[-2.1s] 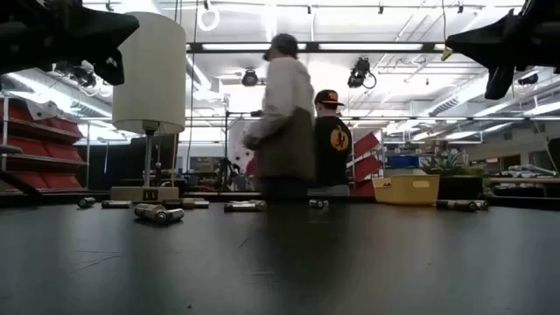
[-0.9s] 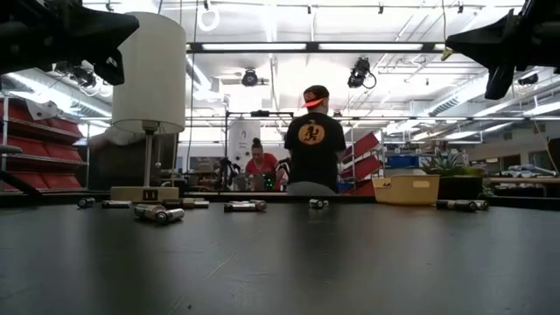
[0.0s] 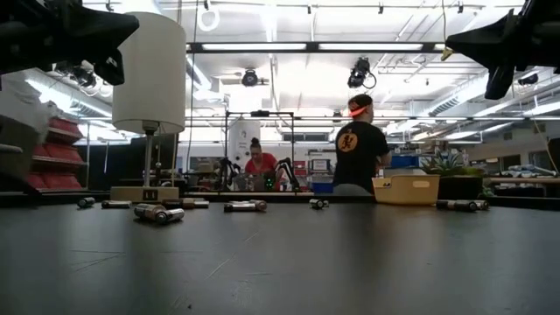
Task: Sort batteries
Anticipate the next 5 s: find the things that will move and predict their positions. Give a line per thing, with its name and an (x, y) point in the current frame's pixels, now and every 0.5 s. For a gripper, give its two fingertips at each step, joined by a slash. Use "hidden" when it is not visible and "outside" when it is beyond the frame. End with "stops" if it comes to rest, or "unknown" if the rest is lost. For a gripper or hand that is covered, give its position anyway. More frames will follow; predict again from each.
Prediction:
left gripper: (138, 24)/(134, 19) (138, 24)/(134, 19) (138, 23)/(134, 19) (138, 22)/(134, 18) (139, 23)/(135, 19) (148, 39)/(145, 35) (150, 45)/(147, 41) (150, 41)/(146, 37) (155, 52)/(152, 47) (161, 73)/(159, 67) (155, 102)/(156, 97)
right gripper: (445, 43)/(450, 38) (445, 43)/(450, 38) (445, 43)/(450, 38) (445, 43)/(450, 38) (446, 41)/(450, 37) (448, 37)/(452, 32) (446, 42)/(450, 37) (447, 37)/(452, 31) (444, 44)/(449, 35) (438, 59)/(443, 46) (434, 52)/(440, 39)

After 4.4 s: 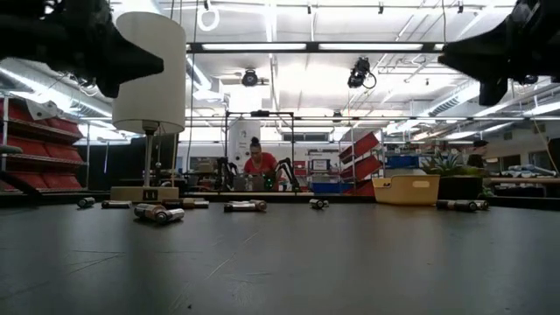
slim black and silver battery: (116, 205) (116, 205) (116, 205) (116, 205) (116, 205) (116, 205) (116, 205) (116, 205) (117, 205) (124, 162) hidden
left gripper: (163, 67)/(160, 61) (156, 96)/(156, 91) (149, 125)/(153, 120) (144, 149)/(149, 144) (142, 164)/(146, 158) (130, 185)/(135, 179) (123, 198)/(127, 192) (116, 206)/(120, 201) (112, 210)/(115, 206) (118, 165)/(121, 161) outside
right gripper: (438, 60)/(444, 47) (435, 53)/(441, 40) (432, 46)/(438, 33) (429, 44)/(435, 31) (427, 49)/(434, 36) (427, 49)/(435, 36) (427, 48)/(435, 34) (427, 48)/(435, 34) (427, 48)/(435, 34) (427, 49)/(435, 35) (429, 41)/(437, 28)

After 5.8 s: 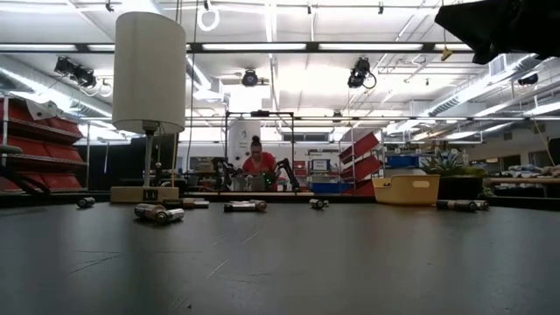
copper-topped battery: (150, 212) (150, 212) (150, 212) (150, 212) (150, 212) (150, 212) (150, 212) (150, 212) (151, 213) (151, 214) (163, 214)
silver battery: (171, 215) (171, 215) (171, 215) (171, 215) (171, 215) (171, 215) (171, 215) (172, 215) (183, 216) (208, 217) (232, 218)
left gripper: outside outside outside outside (42, 42)/(48, 37) (129, 149)/(139, 144) (141, 199)/(157, 195) (131, 213)/(150, 207) (128, 221)/(152, 213) (130, 221)/(156, 213) (140, 222)/(160, 215)

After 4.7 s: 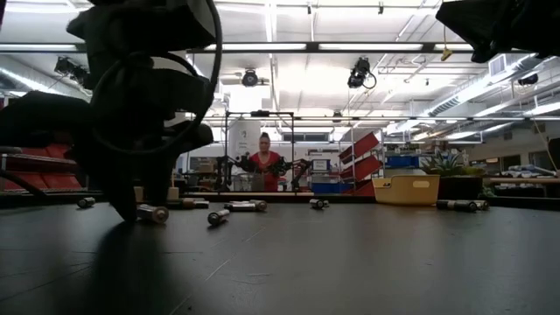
copper-topped battery: (151, 214) (172, 214) (221, 158) (295, 102) (311, 62) (313, 48) (314, 59) hidden hidden hidden hidden
silver battery: (219, 217) (241, 218) (235, 218) (221, 217) (217, 217) (221, 217) (229, 217) stops
left gripper: (130, 221)/(157, 213) (147, 222)/(161, 217) (207, 165)/(215, 160) (287, 116)/(290, 111) (309, 77)/(311, 72) (311, 63)/(314, 58) (304, 79)/(311, 72) (300, 92)/(307, 86) (298, 104)/(303, 100) (295, 117)/(298, 114) (295, 118)/(297, 115)
right gripper: (436, 17)/(442, 3) (436, 17)/(442, 3) (406, 49)/(409, 38) (372, 41)/(372, 28) (331, 42)/(325, 27) (312, 43)/(304, 30) (309, 52)/(305, 43) (326, 84)/(325, 77) (355, 131)/(357, 126) (384, 177)/(390, 174) (398, 174)/(400, 171)

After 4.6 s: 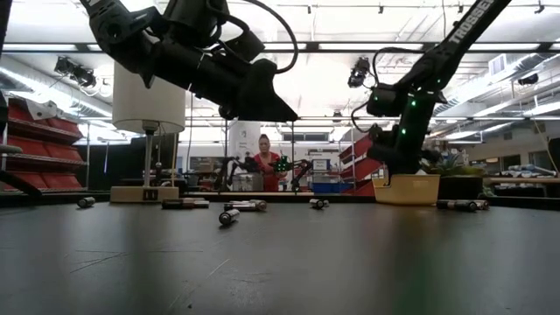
copper-topped battery: hidden hidden hidden hidden hidden hidden hidden hidden (557, 222) (504, 219) (457, 217)
left gripper: (295, 119)/(297, 116) (295, 118)/(297, 115) (295, 117)/(297, 113) (291, 128)/(293, 123) (286, 141)/(290, 137) (288, 135)/(292, 130) (286, 120)/(292, 114) (283, 122)/(291, 115) (285, 120)/(291, 115) (285, 121)/(291, 114) (281, 112)/(287, 103)
right gripper: (390, 186)/(396, 184) (399, 171)/(401, 167) (409, 156)/(405, 151) (444, 145)/(439, 138) outside outside outside outside (558, 173)/(558, 188) (522, 177)/(493, 177) (473, 191)/(444, 186)

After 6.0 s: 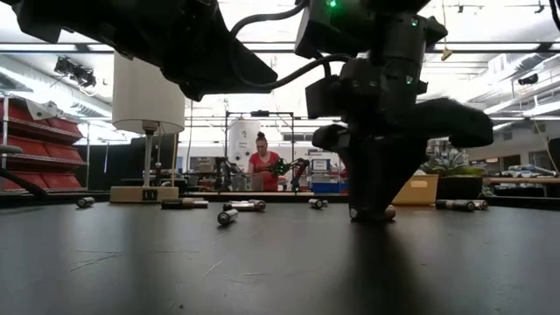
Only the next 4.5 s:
copper-topped battery: (373, 213) (350, 166) (333, 129) hidden hidden hidden hidden hidden hidden (220, 26)
left gripper: (270, 90)/(277, 77) (271, 88)/(278, 76) (273, 81)/(281, 69) (284, 56)/(290, 41) (294, 30)/(300, 14) outside outside outside outside (219, 37)/(222, 26)
right gripper: (374, 221)/(366, 216) (349, 170)/(341, 164) (328, 120)/(321, 113) (325, 70)/(318, 66) (321, 21)/(315, 19) outside outside outside outside (309, 8)/(314, 1)

